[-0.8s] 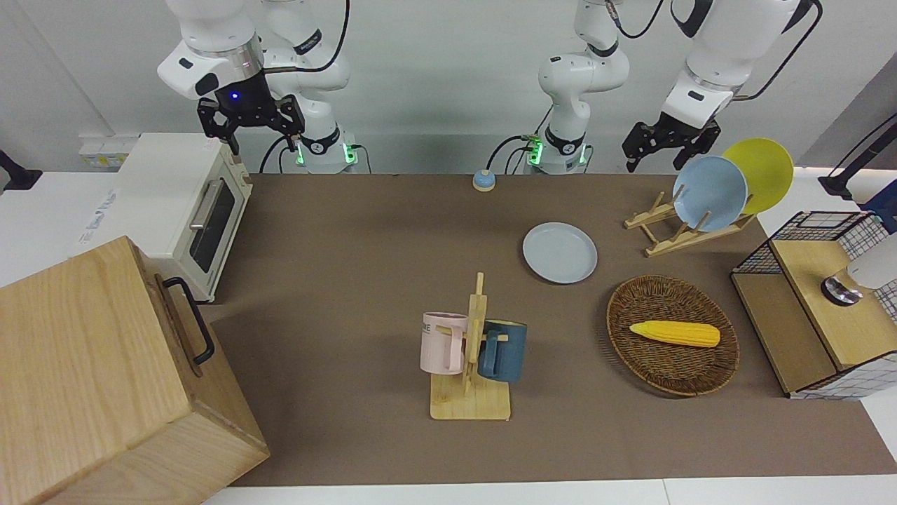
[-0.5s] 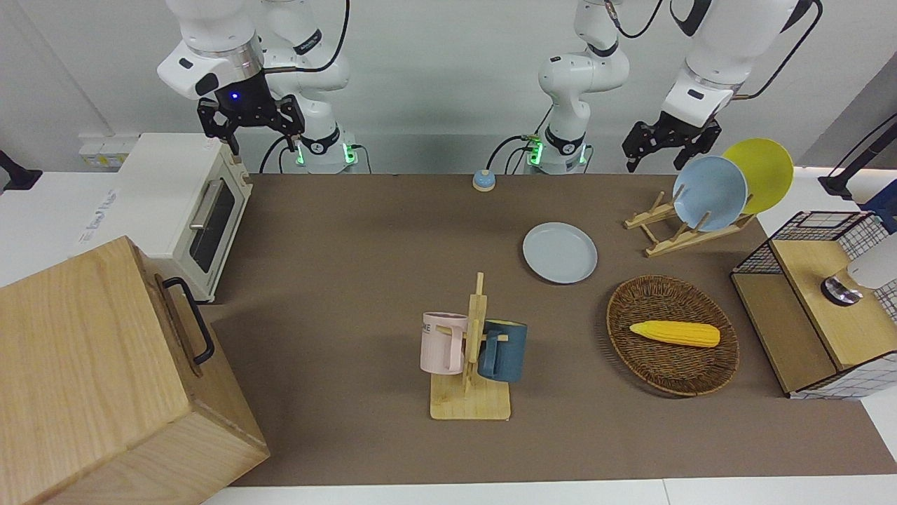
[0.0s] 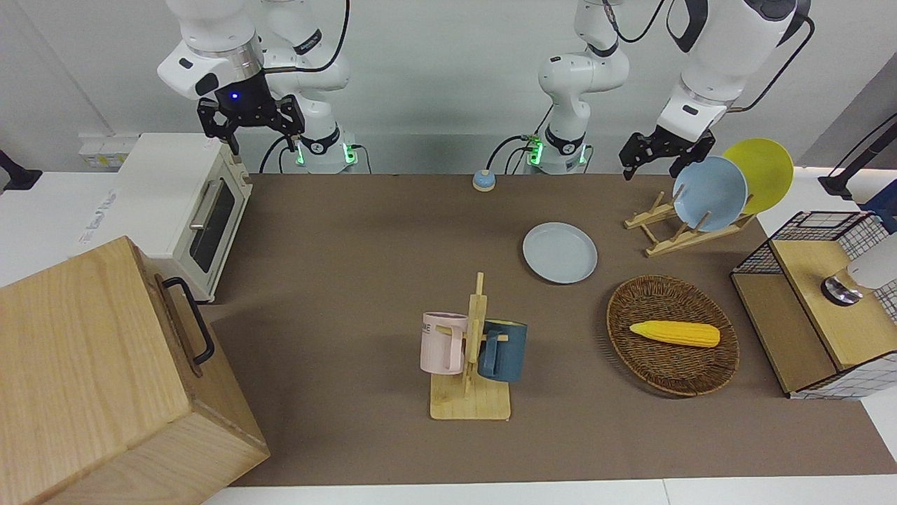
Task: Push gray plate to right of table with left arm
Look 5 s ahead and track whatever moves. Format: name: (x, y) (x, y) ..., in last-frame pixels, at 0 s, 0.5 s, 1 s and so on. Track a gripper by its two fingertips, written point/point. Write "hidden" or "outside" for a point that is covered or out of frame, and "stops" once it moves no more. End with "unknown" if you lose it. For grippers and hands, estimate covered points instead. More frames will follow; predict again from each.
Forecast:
gray plate: (559, 252) (559, 252) (559, 252) (559, 252) (559, 252) (559, 252) (554, 254) (549, 256) (524, 256) (485, 256) (451, 256)
robot's left gripper: (628, 177)/(671, 174) (627, 184)/(668, 180) (622, 198)/(662, 194) (609, 221)/(645, 216) (597, 233)/(630, 229) (587, 248)/(615, 243) (590, 251)/(601, 249) (588, 250)/(589, 250) (557, 249)/(558, 248) (515, 249)/(516, 249) (483, 247)/(484, 246)

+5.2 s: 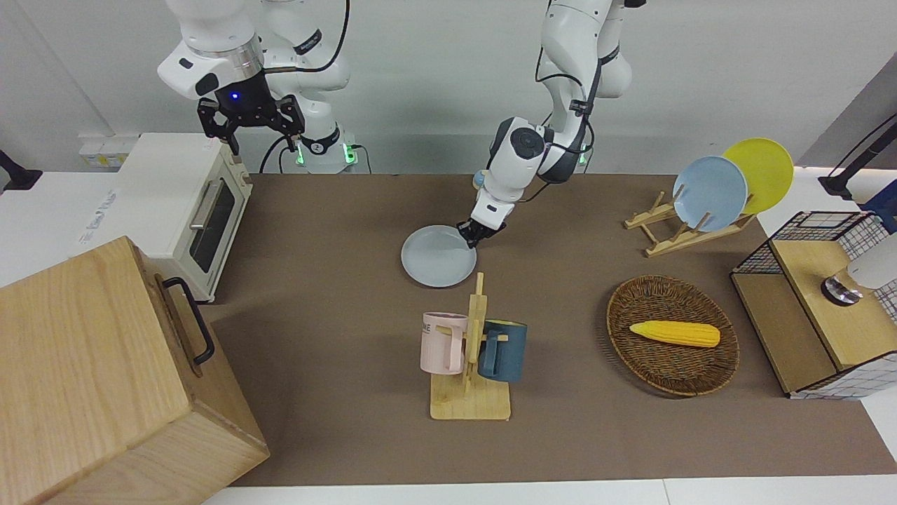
gray plate: (439, 255) (415, 254) (399, 254) stops
robot's left gripper: (470, 246)/(471, 246) (446, 244)/(447, 244) (431, 243)/(432, 243) (419, 246)/(441, 242) (439, 245)/(472, 241) (511, 232)/(547, 230) (564, 213)/(603, 212) (576, 202)/(618, 202) (588, 186)/(631, 184) (609, 181)/(652, 178) (615, 181)/(657, 176)

